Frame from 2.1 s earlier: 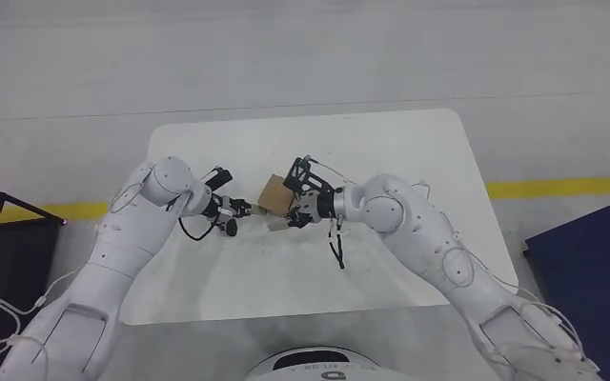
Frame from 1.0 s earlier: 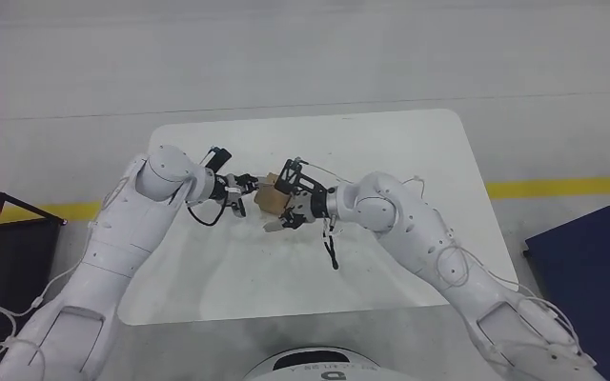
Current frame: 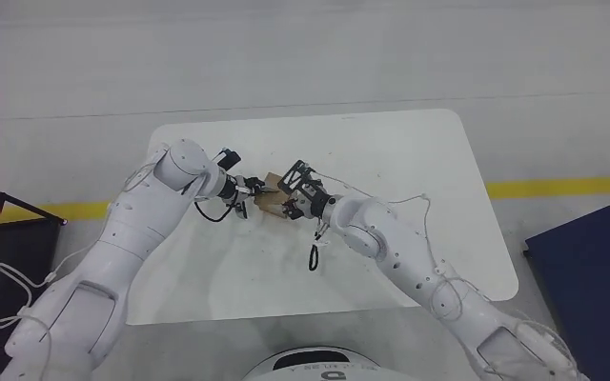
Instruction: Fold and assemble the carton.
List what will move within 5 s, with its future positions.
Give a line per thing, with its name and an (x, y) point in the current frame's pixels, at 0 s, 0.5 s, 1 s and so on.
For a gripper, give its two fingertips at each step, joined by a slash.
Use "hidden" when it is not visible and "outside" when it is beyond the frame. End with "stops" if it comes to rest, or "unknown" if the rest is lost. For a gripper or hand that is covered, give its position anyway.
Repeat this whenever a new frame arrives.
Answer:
small brown cardboard carton: (275, 195) (278, 195) (282, 194) (284, 190) (285, 187) (285, 182) (284, 177) (283, 176) (283, 176) (283, 176) (285, 171)
robot's left gripper: (244, 213)/(280, 187) (245, 216)/(283, 192) (246, 215)/(285, 192) (247, 213)/(286, 190) (252, 204)/(288, 180) (250, 205)/(286, 180) (250, 198)/(284, 171) (243, 185)/(269, 150) (247, 189)/(273, 154) (245, 186)/(269, 147) (259, 189)/(284, 151)
robot's right gripper: (267, 211)/(302, 171) (269, 211)/(302, 171) (276, 203)/(302, 172) (282, 205)/(313, 170) (283, 196)/(312, 166) (283, 191)/(313, 162) (284, 187)/(313, 160) (276, 191)/(305, 160) (279, 176)/(300, 148) (275, 184)/(292, 156) (276, 179)/(289, 156)

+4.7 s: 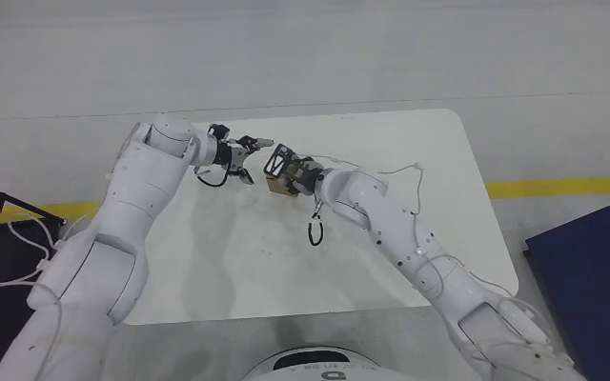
small brown cardboard carton: (283, 176) (287, 168) (289, 169) (288, 170) (286, 171) (289, 171) (293, 170) (295, 166) (295, 168) (291, 170) (286, 171)
robot's left gripper: (250, 181)/(274, 141) (259, 192)/(284, 154) (265, 192)/(287, 152) (252, 194)/(262, 150) (252, 193)/(246, 150) (253, 195)/(248, 153) (252, 199)/(247, 156) (252, 201)/(248, 158) (251, 200)/(248, 158) stops
robot's right gripper: (275, 182)/(291, 155) (277, 176)/(285, 160) (281, 169)/(281, 168) (287, 168)/(287, 167) (262, 172)/(291, 144) (269, 169)/(288, 147) (269, 174)/(295, 143) (276, 174)/(305, 144) (279, 176)/(312, 145) (278, 185)/(302, 157) (278, 207)/(298, 170)

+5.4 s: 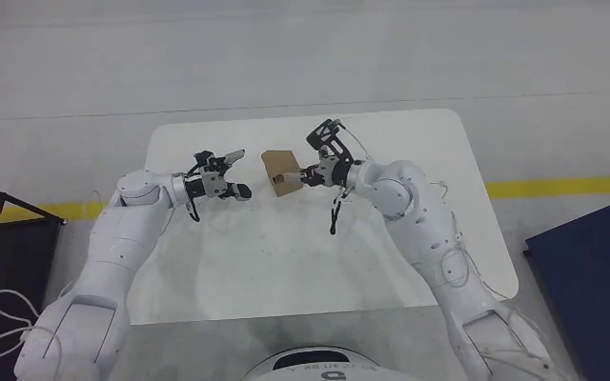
small brown cardboard carton: (283, 172) (283, 172) (283, 172) (283, 172) (288, 172) (294, 172) (296, 172) (297, 173) stops
robot's left gripper: (251, 194)/(244, 150) (263, 172)/(257, 129) (271, 175)/(266, 131) (268, 170)/(261, 126) (252, 152)/(239, 108) (267, 158)/(265, 114) (274, 165)/(275, 121) (274, 170)/(274, 126) (271, 168)/(271, 124) (259, 158)/(244, 115) (276, 154)/(271, 111)
robot's right gripper: (283, 180)/(315, 151) (258, 172)/(296, 143) (263, 167)/(291, 146) (259, 173)/(292, 147) (264, 172)/(296, 145) (270, 173)/(296, 146) (276, 168)/(294, 149) (283, 160)/(289, 154) (281, 172)/(297, 153) stops

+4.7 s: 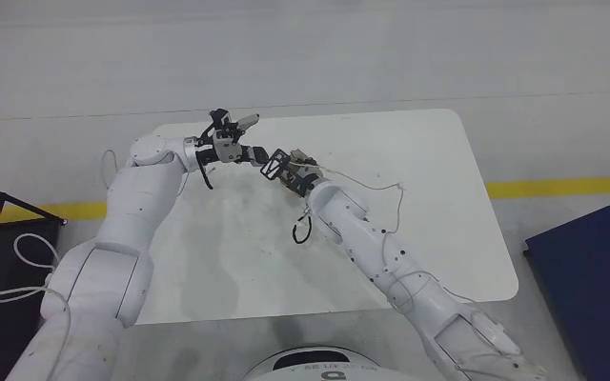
robot's left gripper: (268, 158)/(258, 115) (280, 157)/(279, 113) (284, 162)/(286, 120) (284, 165)/(288, 123) (284, 168)/(289, 126) (285, 170)/(290, 129) (281, 157)/(279, 115) (278, 168)/(277, 129) (285, 168)/(287, 127) (275, 170)/(274, 130) (287, 167)/(291, 127)
robot's right gripper: (281, 173)/(297, 154) (280, 173)/(298, 153) (279, 175)/(297, 154) (278, 178)/(296, 156) (273, 179)/(297, 151) (294, 174)/(326, 146) (291, 168)/(327, 143) (296, 158)/(319, 149) (295, 162)/(318, 153) (298, 158)/(317, 156) (297, 163)/(314, 160)

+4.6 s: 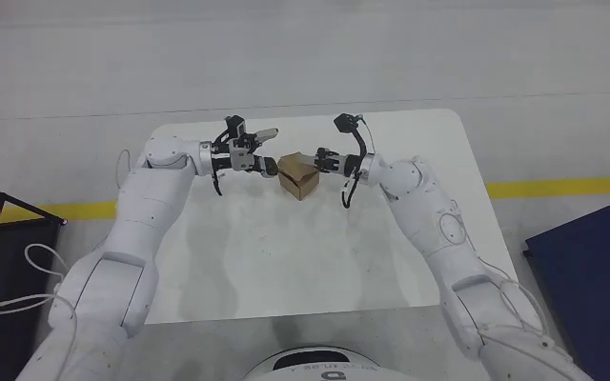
robot's left gripper: (277, 169)/(277, 130) (286, 168)/(290, 127) (270, 159)/(262, 117) (281, 168)/(286, 127) (280, 171)/(286, 131) (275, 173)/(278, 132) (271, 162)/(275, 122) (278, 170)/(295, 135) (279, 170)/(300, 138) (279, 171)/(304, 140) (281, 167)/(305, 136)
robot's right gripper: (297, 159)/(316, 157) (297, 163)/(314, 160) (295, 164)/(311, 161) (294, 165)/(310, 162) (288, 171)/(304, 167) (289, 173)/(304, 168) (291, 174)/(305, 168) (292, 175)/(306, 168) (296, 165)/(313, 157) (293, 172)/(314, 162) (292, 171)/(312, 162)

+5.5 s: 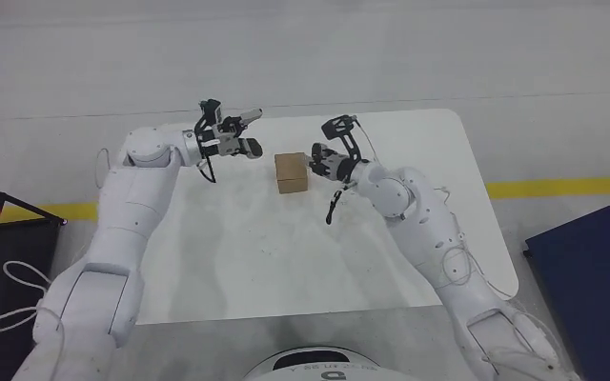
small brown cardboard carton: (291, 172) (291, 172) (291, 172) (291, 172) (290, 173) (289, 178) (301, 194) (300, 192) (301, 181) (297, 175) (291, 174)
robot's left gripper: (261, 150)/(261, 111) (227, 180)/(214, 149) (229, 198)/(215, 166) (230, 175)/(219, 140) (241, 144)/(253, 107) (279, 161)/(298, 126) (286, 187)/(298, 149) (281, 192)/(287, 154) (277, 194)/(284, 155) (252, 163)/(247, 124) (271, 175)/(275, 137)
robot's right gripper: (296, 158)/(313, 151) (302, 154)/(303, 153) (283, 167)/(283, 167) (302, 153)/(302, 152) (304, 171)/(304, 171) (305, 173)/(305, 173) (316, 188)/(317, 188) (304, 216)/(305, 216) (318, 184)/(319, 184) (313, 174)/(313, 173) (308, 172)/(308, 172)

